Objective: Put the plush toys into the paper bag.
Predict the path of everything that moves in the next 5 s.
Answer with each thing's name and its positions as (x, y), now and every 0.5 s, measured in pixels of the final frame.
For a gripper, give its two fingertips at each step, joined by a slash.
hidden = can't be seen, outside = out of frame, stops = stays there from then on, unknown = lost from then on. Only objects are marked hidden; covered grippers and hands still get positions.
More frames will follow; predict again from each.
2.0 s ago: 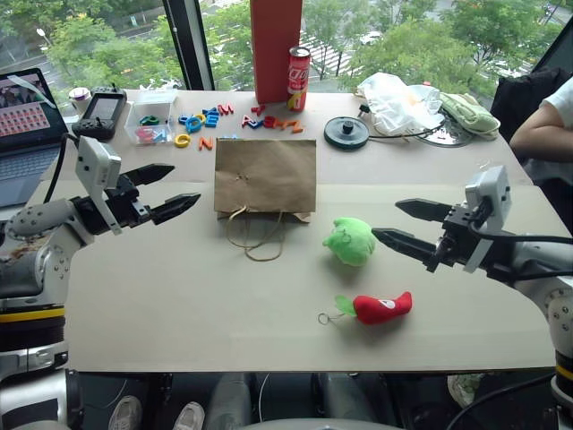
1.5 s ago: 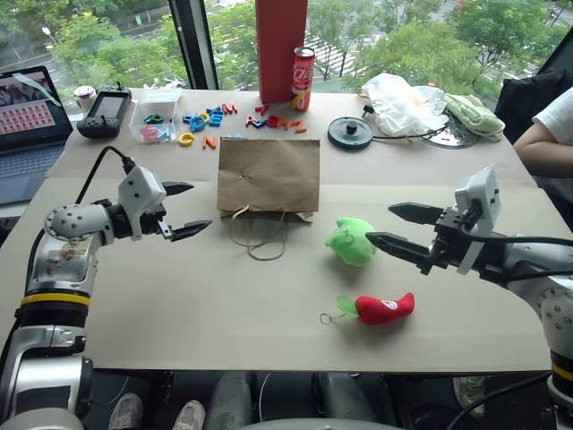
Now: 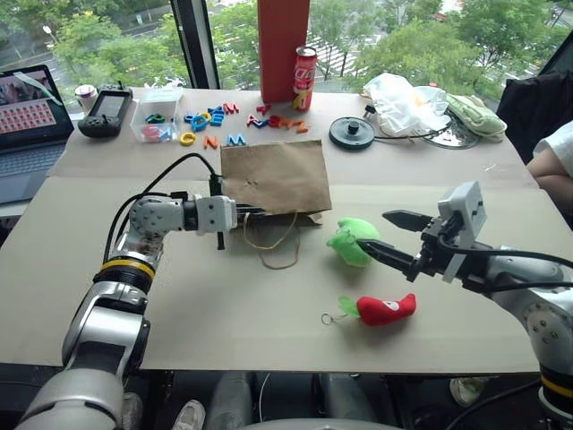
brown paper bag: (276, 180) (268, 196) (272, 197) (276, 202) (274, 200) (271, 198) (266, 196) (261, 195) stops
green plush toy: (354, 242) (351, 243) (353, 243) (352, 242) (358, 239) (364, 237) stops
left gripper: (266, 211)/(263, 209) (260, 174)/(258, 170) (265, 185)/(263, 182) (283, 197)/(281, 193) (279, 200)/(277, 196) (276, 195)/(274, 191) (272, 190)/(271, 186) (271, 192)/(269, 189) (270, 195)/(269, 192) (270, 198)/(268, 195) (268, 192)/(266, 189)
right gripper: (355, 240)/(381, 214) (320, 242)/(341, 218) (322, 212)/(329, 210) (319, 235)/(326, 231) (304, 245)/(320, 236) (305, 230)/(325, 217) (302, 216)/(309, 208) (302, 208)/(307, 203) (302, 209)/(307, 205) (302, 210)/(307, 207) (297, 214)/(303, 210)

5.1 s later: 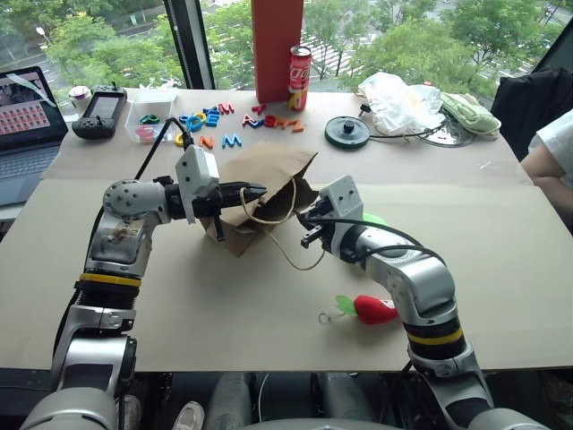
brown paper bag: (260, 195) (264, 189) (265, 189) (266, 186) (266, 187) (265, 185) (265, 183) (266, 182) stops
green plush toy: (366, 236) (366, 236) (366, 236) (366, 236) (367, 236) (367, 236) (365, 236) (364, 236) (364, 237) (366, 238) (363, 223)
left gripper: (268, 191)/(266, 187) (261, 189)/(260, 185) (261, 186)/(259, 183) (258, 162)/(256, 159) (260, 154)/(258, 151) (256, 131)/(254, 127) (256, 137)/(254, 134) (257, 144)/(254, 141) stops
right gripper: (296, 215)/(303, 211) (295, 211)/(315, 199) (284, 211)/(314, 195) (290, 207)/(306, 195) (271, 206)/(287, 191) (270, 211)/(283, 197) (306, 221)/(322, 206) (341, 231)/(361, 216) (355, 242)/(380, 222) (354, 246)/(370, 224) (359, 226)/(368, 214)

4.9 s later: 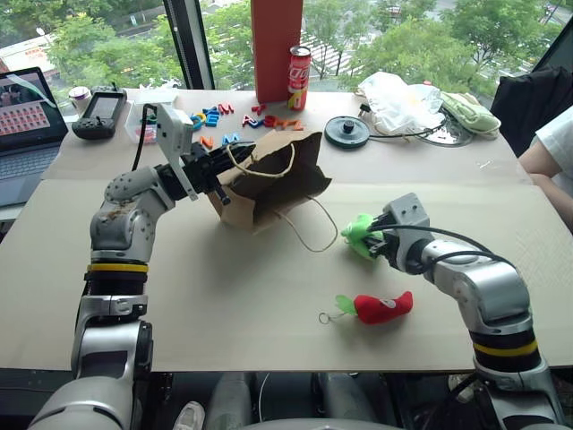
green plush toy: (367, 236) (348, 168) (303, 175) (285, 168) (273, 175) (270, 179) (270, 182) (270, 183) (270, 183) (269, 183) hidden
red chili plush keychain: (377, 308) (380, 310) (377, 308) (380, 310) (380, 310) (378, 308) (375, 305) (372, 288) (354, 223) (302, 187) (253, 201)
left gripper: (256, 145)/(253, 142) (256, 139)/(253, 136) (263, 140)/(261, 137) (273, 148)/(270, 145) (266, 152)/(264, 149) (266, 157)/(265, 154) (267, 161)/(265, 157) stops
right gripper: (362, 238)/(370, 227) (346, 176)/(363, 165) (300, 184)/(310, 168) (266, 185)/(278, 152) (322, 212)/(348, 187) (359, 260)/(378, 238) (384, 289)/(393, 276) (398, 292)/(401, 285) (378, 232)/(382, 226) (319, 194)/(322, 188) (258, 204)/(262, 194)

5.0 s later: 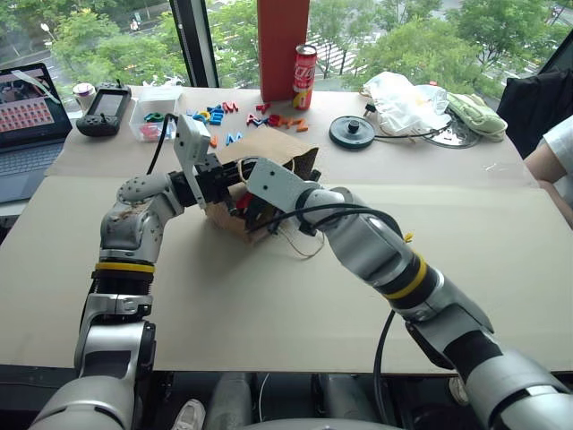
brown paper bag: (262, 183) (262, 185) (262, 185) (262, 185) (268, 179) (284, 182) (299, 186) (301, 187) (303, 189) (301, 190) (297, 189)
green plush toy: hidden (269, 185) (269, 185) (269, 185) (278, 177) (289, 181) (300, 184) (301, 187) stops
red chili plush keychain: (253, 201) (266, 202) (268, 202) (268, 202) (276, 191) (282, 193) (289, 196) (288, 197) stops
left gripper: (269, 162)/(268, 159) (269, 163)/(268, 159) (269, 163)/(268, 159) (269, 164)/(267, 160) (274, 165)/(272, 161) (276, 163)/(271, 156) (277, 161)/(271, 151) (271, 167)/(254, 157) (253, 183)/(233, 173) (264, 204)/(246, 190) (284, 230)/(263, 205)
right gripper: (258, 204)/(262, 194) (268, 213)/(279, 194) (286, 238)/(293, 219) (286, 231)/(288, 227) (304, 204)/(307, 200) (312, 192)/(316, 188) (321, 180)/(324, 175) (327, 181)/(343, 164) (342, 185)/(364, 157) (334, 206)/(343, 196) (302, 207)/(306, 204)

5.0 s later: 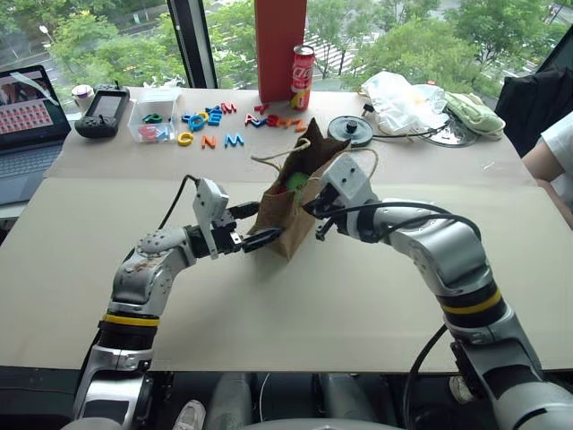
brown paper bag: (297, 189) (294, 186) (295, 183) (301, 183) (293, 180) (288, 195) (294, 209) (296, 211) (299, 232) (302, 253) (306, 265)
green plush toy: (298, 190) hidden hidden hidden hidden hidden hidden hidden hidden hidden (317, 260)
left gripper: (284, 230)/(263, 205) (291, 233)/(271, 206) (292, 219)/(269, 193) (282, 206)/(276, 200) (272, 196)/(268, 193) (259, 198)/(254, 193) (258, 214)/(253, 209) (256, 215)/(252, 211) (253, 233)/(250, 229) (249, 251)/(248, 246) (251, 267)/(246, 251)
right gripper: (302, 207)/(306, 204) (289, 198)/(293, 195) (286, 199)/(290, 195) (286, 201)/(291, 197) (324, 197)/(329, 194) (395, 171)/(400, 169) (395, 165)/(401, 163) (392, 171)/(397, 170) (393, 196)/(397, 194) (393, 220)/(397, 218) (392, 236)/(396, 233)

